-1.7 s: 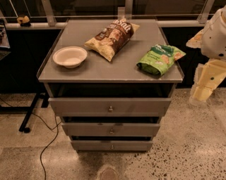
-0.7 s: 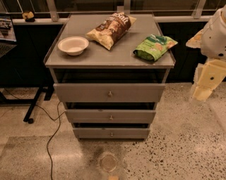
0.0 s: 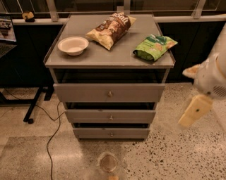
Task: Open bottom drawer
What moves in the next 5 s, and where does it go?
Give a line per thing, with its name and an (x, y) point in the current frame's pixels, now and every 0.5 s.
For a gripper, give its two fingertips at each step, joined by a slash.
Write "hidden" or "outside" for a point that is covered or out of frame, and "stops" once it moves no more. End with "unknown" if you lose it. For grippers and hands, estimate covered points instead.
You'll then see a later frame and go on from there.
white robot gripper with yellow fingers: (182, 126)/(183, 73) (164, 134)/(170, 86) (154, 138)/(161, 93) (148, 140)/(155, 98) (143, 142)/(149, 102) (140, 144)/(147, 106) (138, 146)/(144, 109) (135, 149)/(142, 113) (132, 152)/(140, 118) (129, 154)/(138, 124) (126, 156)/(135, 128)

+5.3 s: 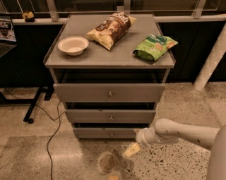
white robot gripper with yellow fingers: (125, 156)/(134, 130) (122, 153)/(130, 132) (122, 150)/(128, 134) (123, 147)/(126, 138) (125, 143)/(125, 141) (126, 143)/(127, 141) (129, 143)/(129, 141) (129, 139)/(130, 137) (127, 133)/(129, 131) (128, 132)/(129, 130) (129, 131)/(130, 129)

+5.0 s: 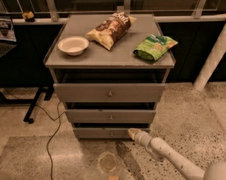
white robot gripper with yellow fingers: (129, 131)/(130, 129) (133, 129)/(134, 127) (134, 127)/(136, 125) (134, 125)/(136, 124) (133, 125)/(135, 123) (133, 125)/(135, 124) (133, 126)/(135, 124) (133, 126)/(135, 125) (134, 127)/(136, 126) (135, 128)/(137, 127) (137, 130)/(138, 129)

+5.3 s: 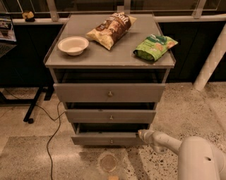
grey wooden drawer with metal knob: (111, 134) (111, 135) (111, 135) (111, 135) (111, 136) (111, 137) (111, 139) (111, 140) (111, 142) (111, 143) (111, 144)
white robot gripper with yellow fingers: (138, 132)/(139, 130) (138, 134)/(139, 133) (134, 133)/(135, 131) (130, 131)/(131, 130) (132, 134)/(133, 132) (133, 137)/(135, 135) (136, 140)/(137, 138) (136, 142)/(137, 140) (137, 145)/(138, 143) (137, 147)/(138, 145) (136, 148)/(137, 147)

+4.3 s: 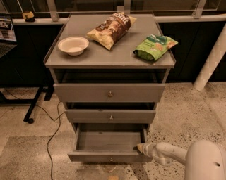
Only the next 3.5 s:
white robot gripper with yellow fingers: (137, 147)/(138, 145) (137, 148)/(138, 146) (136, 149)/(137, 147) (136, 150)/(137, 148) (136, 150)/(137, 148) (134, 150)/(140, 145) (127, 153)/(145, 142) (127, 153)/(145, 144)

